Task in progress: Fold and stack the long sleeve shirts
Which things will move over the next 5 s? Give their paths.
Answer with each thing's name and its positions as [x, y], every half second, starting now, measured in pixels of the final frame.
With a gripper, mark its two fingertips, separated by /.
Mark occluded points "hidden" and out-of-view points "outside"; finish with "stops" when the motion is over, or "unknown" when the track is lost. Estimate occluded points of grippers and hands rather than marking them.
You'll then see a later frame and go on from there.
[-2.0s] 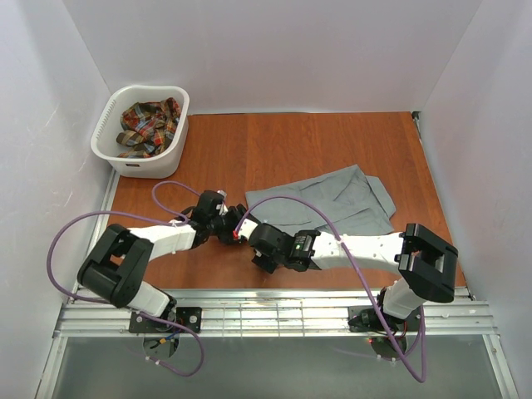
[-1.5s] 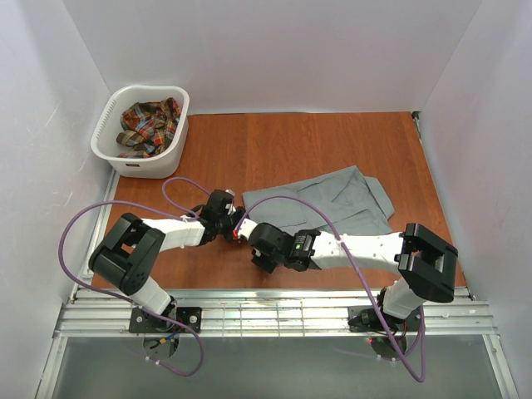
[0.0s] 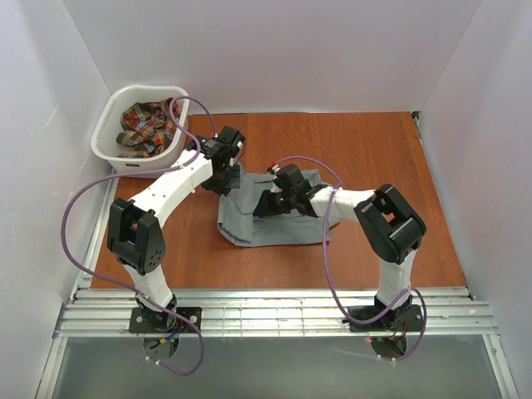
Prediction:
left gripper: [234, 190]/[224, 195] [234, 184]/[226, 189] [237, 183]/[230, 188] [244, 185]/[237, 188] [260, 194]/[254, 197] [278, 202]/[272, 205] [280, 199]/[275, 202] [282, 198]/[277, 201] [286, 200]/[280, 203] [281, 193]/[276, 196] [270, 178]/[265, 181]
right gripper: [255, 210]/[253, 216] [242, 207]/[239, 212] [250, 199]/[248, 204] [266, 204]/[263, 209] [277, 213]/[274, 218] [277, 213]/[275, 218] [281, 210]/[279, 216] [291, 208]/[288, 214] [294, 209]/[291, 215] [293, 204]/[291, 209] [294, 195]/[292, 201]

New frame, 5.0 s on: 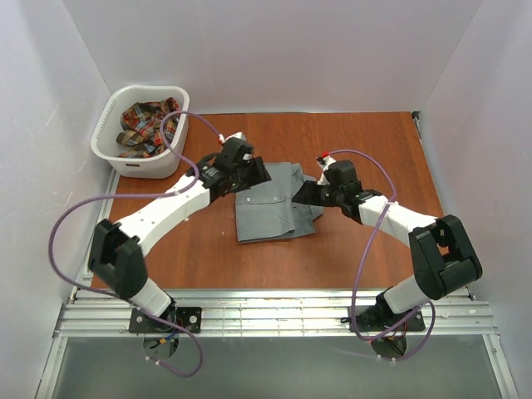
grey long sleeve shirt: [274, 202] [274, 202] [275, 201] [275, 201] [277, 199] [283, 198] [287, 199] [287, 200] [276, 205] [259, 214] [255, 215]
left gripper: [270, 178]/[265, 181] [247, 228]/[240, 232] [244, 238]/[238, 243] [246, 238]/[241, 244] [248, 238]/[245, 243] [254, 221]/[251, 226] [260, 195]/[256, 200] [256, 189]/[251, 194] [255, 185]/[249, 190] [255, 181]/[249, 186] [236, 183]/[231, 188]
right gripper: [294, 195]/[292, 201] [291, 210]/[288, 216] [290, 209]/[288, 215] [289, 204]/[288, 210] [294, 201]/[293, 207] [304, 201]/[302, 206] [308, 204]/[306, 209] [309, 215]/[307, 221] [300, 205]/[298, 210] [284, 180]/[281, 185] [271, 193]/[268, 199]

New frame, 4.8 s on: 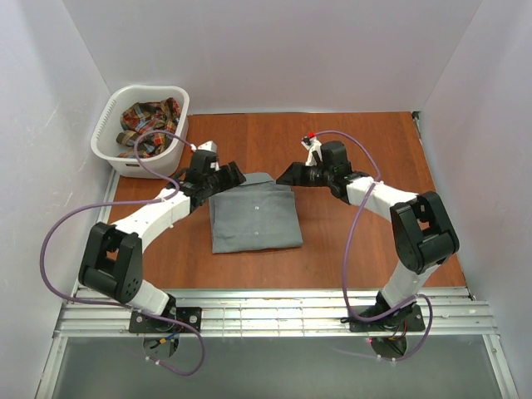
grey long sleeve shirt: [255, 215] [255, 215] [266, 216] [269, 217] [272, 219] [275, 219] [275, 219] [275, 219] [274, 220] [272, 226] [270, 228]
left gripper: [245, 178]/[240, 184] [223, 191]/[217, 195] [227, 217]/[218, 226] [227, 221]/[219, 231] [228, 226]/[220, 235] [228, 229]/[221, 238] [228, 230]/[222, 239] [228, 230]/[222, 239] [228, 230]/[222, 239] [228, 230]/[222, 239] [233, 208]/[218, 219]
right gripper: [279, 177]/[276, 183] [258, 218]/[257, 224] [298, 217]/[298, 224] [274, 224]/[275, 232] [249, 232]/[252, 240] [233, 237]/[237, 246] [230, 239]/[234, 247] [234, 239]/[239, 249] [237, 244]/[242, 253] [233, 251]/[238, 260] [241, 223]/[248, 236]

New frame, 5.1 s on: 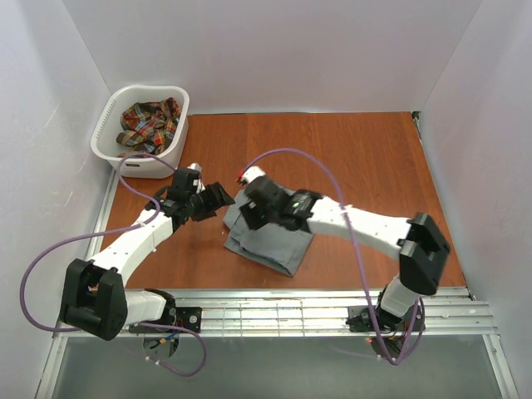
left gripper: [234, 202]/[217, 214] [239, 220]/[226, 230] [244, 238]/[235, 245] [243, 234]/[235, 241] [241, 221]/[232, 228] [248, 231]/[240, 237] [262, 221]/[253, 227] [278, 202]/[267, 209] [283, 189]/[271, 197] [254, 203]/[238, 215] [245, 241]/[231, 252]
right gripper: [244, 216]/[251, 229] [256, 232]/[259, 242] [269, 249]/[267, 255] [274, 257]/[271, 263] [274, 259]/[271, 264] [265, 263]/[262, 269] [279, 251]/[279, 257] [299, 234]/[302, 240] [309, 221]/[315, 226] [282, 226]/[291, 233] [261, 248]/[276, 263]

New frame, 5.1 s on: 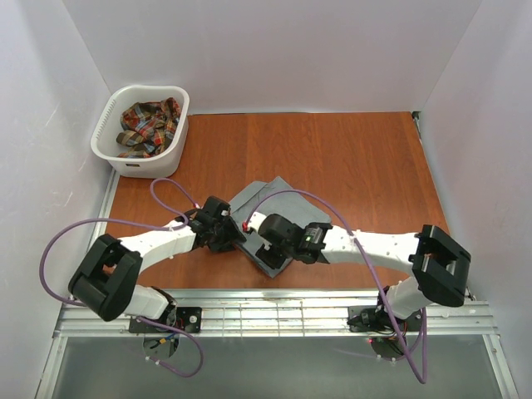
grey long sleeve shirt: [274, 225] [276, 224] [281, 220] [281, 220] [266, 219] [225, 216] [184, 213] [230, 220] [274, 227] stops
left gripper: [246, 239]/[234, 249] [244, 229]/[237, 238] [249, 224]/[244, 230] [251, 223]/[246, 229] [240, 206]/[236, 213] [212, 163]/[207, 173] [183, 121]/[179, 133] [205, 148]/[193, 158] [231, 195]/[212, 204] [242, 219]/[222, 231] [248, 227]/[230, 238]
right gripper: [256, 254]/[274, 268] [246, 270]/[263, 279] [261, 227]/[259, 258] [262, 231]/[266, 249] [253, 225]/[260, 235] [230, 205]/[236, 214] [206, 184]/[213, 194] [260, 205]/[261, 212] [306, 224]/[304, 230] [309, 223]/[310, 229] [314, 225]/[317, 231]

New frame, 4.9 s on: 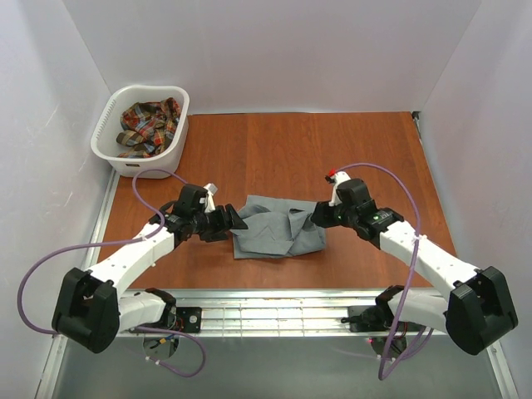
grey long sleeve shirt: [277, 227] [281, 229] [281, 229] [281, 229] [281, 229] [281, 229] [281, 229] [280, 229] [282, 228] [291, 223] [298, 221]
left gripper: [248, 227]/[229, 239] [250, 226]/[234, 237] [254, 227]/[238, 236] [273, 211]/[257, 219] [274, 206]/[257, 215] [255, 219]/[236, 228] [252, 227]/[237, 235] [253, 235]/[243, 241] [258, 235]/[252, 239] [278, 204]/[275, 208] [302, 196]/[295, 201]
right gripper: [311, 219]/[316, 225] [325, 250]/[323, 255] [313, 240]/[319, 245] [309, 228]/[316, 235] [303, 234]/[311, 241] [291, 249]/[298, 254] [288, 252]/[295, 257] [288, 252]/[294, 257] [291, 247]/[296, 252] [310, 221]/[315, 226] [336, 204]/[341, 210]

